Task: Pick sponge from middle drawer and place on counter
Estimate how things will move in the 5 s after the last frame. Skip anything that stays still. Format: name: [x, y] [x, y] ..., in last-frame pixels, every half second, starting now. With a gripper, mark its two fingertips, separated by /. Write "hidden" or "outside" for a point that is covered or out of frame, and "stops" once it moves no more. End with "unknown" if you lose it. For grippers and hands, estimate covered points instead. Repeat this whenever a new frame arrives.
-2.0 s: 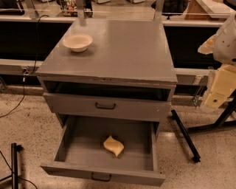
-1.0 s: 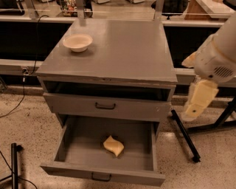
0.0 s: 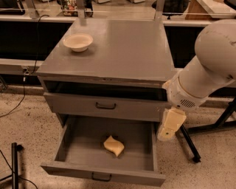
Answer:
robot gripper with yellow fingers: [163, 138]/[163, 86] [150, 141]/[154, 91] [145, 143]/[151, 96] [139, 150]/[144, 103] [135, 166]/[140, 118] [125, 162]/[132, 118] [115, 158]/[125, 119] [112, 157]/[124, 120] [109, 155]/[122, 121] [108, 159]/[120, 126] [108, 162]/[120, 131]

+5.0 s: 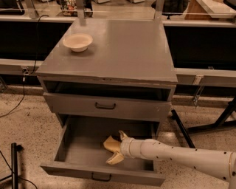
yellow sponge: [114, 146] [114, 146] [114, 145] [113, 146] [113, 146] [113, 144] [111, 141] [112, 136] [118, 129] [131, 114] [147, 92]
robot gripper with yellow fingers: [108, 162]/[120, 131] [108, 160]/[120, 134] [110, 153]/[118, 139] [110, 153]/[118, 139] [111, 153]/[118, 140] [112, 151]/[118, 139] [111, 148]/[115, 135] [114, 144]/[115, 129] [121, 135]/[120, 120] [134, 120]/[131, 104] [153, 99]/[148, 81]

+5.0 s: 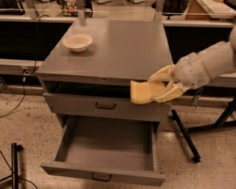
yellow sponge: [147, 92] [147, 75] [145, 69] [132, 70] [124, 65] [130, 57] [136, 49] [138, 48] [140, 49] [140, 49] [141, 53]
robot gripper with yellow fingers: [153, 99]/[148, 81] [152, 81]/[147, 65] [150, 75]/[146, 59] [136, 75]/[134, 62] [128, 69]/[127, 58] [133, 61]/[133, 51] [138, 54]/[139, 44] [140, 52]/[142, 43] [141, 53]/[143, 44] [141, 53]/[144, 45] [138, 56]/[147, 43]

